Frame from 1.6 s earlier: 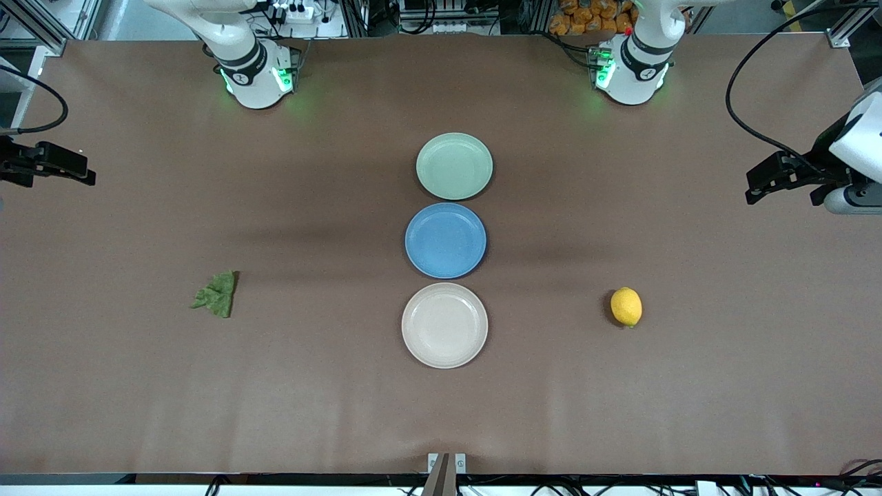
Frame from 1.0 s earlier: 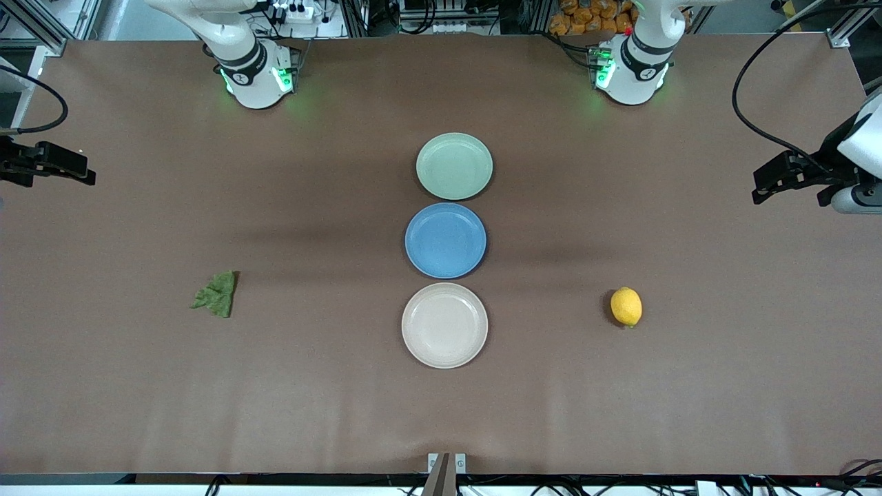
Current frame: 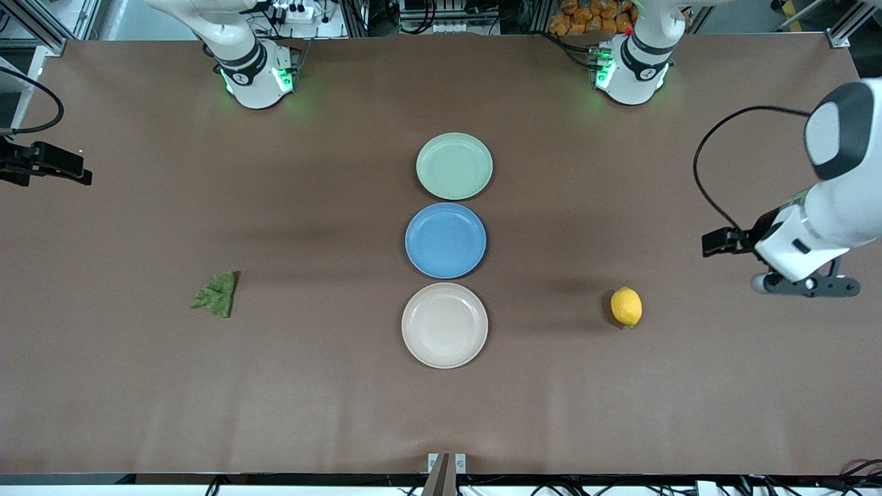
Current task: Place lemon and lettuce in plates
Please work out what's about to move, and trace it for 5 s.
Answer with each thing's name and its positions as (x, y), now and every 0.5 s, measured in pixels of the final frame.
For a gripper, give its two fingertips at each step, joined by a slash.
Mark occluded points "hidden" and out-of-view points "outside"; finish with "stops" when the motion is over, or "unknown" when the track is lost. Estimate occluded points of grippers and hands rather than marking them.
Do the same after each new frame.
yellow lemon: (626, 306) (626, 306) (626, 306) (626, 306) (626, 306) (626, 306) (626, 306) (622, 306) (607, 309) (591, 310) (576, 311)
robot's left gripper: (706, 254)/(755, 256) (663, 289)/(707, 290) (646, 306)/(689, 306) (622, 314)/(661, 312) (612, 313)/(650, 311) (609, 310)/(646, 308) (611, 310)/(637, 307) (608, 311)/(635, 308) (596, 316)/(622, 310) (587, 319)/(613, 310) (566, 321)/(591, 308)
robot's right gripper: (32, 181)/(90, 179) (46, 202)/(100, 201) (109, 248)/(154, 247) (141, 271)/(182, 271) (168, 282)/(206, 282) (181, 292)/(217, 291) (188, 293)/(223, 293) (195, 292)/(229, 294) (216, 294)/(232, 296) (219, 294)/(221, 295) (214, 294)/(216, 294)

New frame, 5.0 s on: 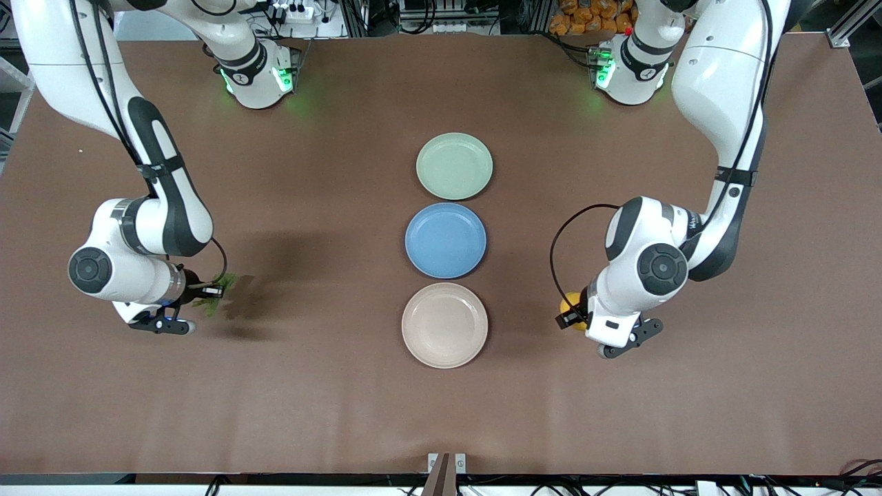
yellow lemon: (575, 311) (536, 313) (498, 315) (468, 312) stops
green lettuce leaf: (214, 293) (247, 272) (281, 251) (326, 226) (375, 200) (420, 174) (443, 162) (450, 160) stops
robot's left gripper: (564, 321)/(588, 308) (530, 323)/(553, 308) (483, 324)/(505, 309) (449, 315)/(470, 302) (443, 317)/(471, 300) (461, 328)/(490, 310) (503, 334)/(533, 315) (566, 355)/(594, 330) (620, 353)/(648, 329) (647, 336)/(672, 311) (633, 306)/(661, 286)
robot's right gripper: (215, 293)/(217, 294) (258, 270)/(260, 270) (288, 251)/(290, 250) (327, 229)/(329, 229) (374, 201)/(376, 200) (408, 178)/(410, 177) (439, 161)/(441, 161) (445, 156)/(447, 155) (450, 150)/(451, 149) (444, 159)/(458, 153) (423, 166)/(456, 153)

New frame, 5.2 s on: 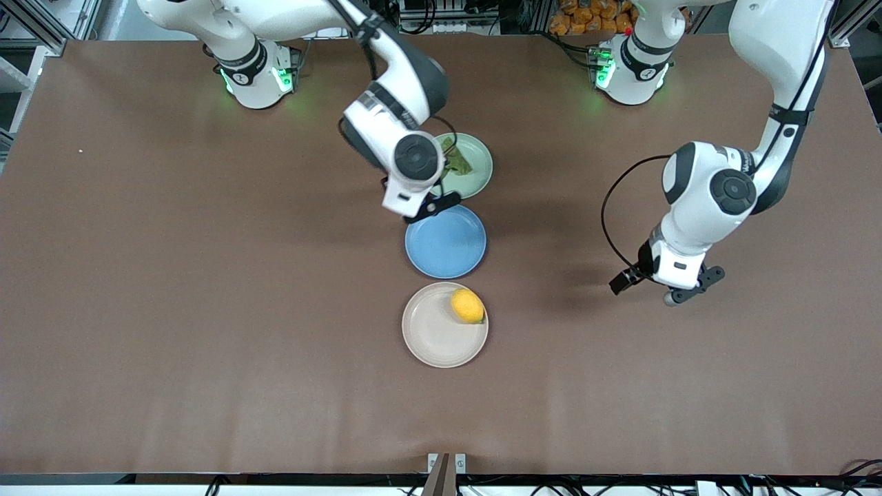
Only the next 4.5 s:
robot's left gripper: (616, 292)/(645, 274) (608, 262)/(641, 248) (615, 259)/(656, 251) (657, 258)/(705, 249) (687, 244)/(739, 234) (689, 220)/(744, 213) (692, 201)/(749, 196) (693, 178)/(752, 177) (697, 177)/(756, 176) (701, 177)/(761, 175)
robot's right gripper: (399, 181)/(434, 166) (324, 220)/(364, 208) (246, 243)/(291, 237) (158, 241)/(208, 236) (83, 201)/(141, 202) (37, 162)/(96, 169) (52, 166)/(107, 170) stops

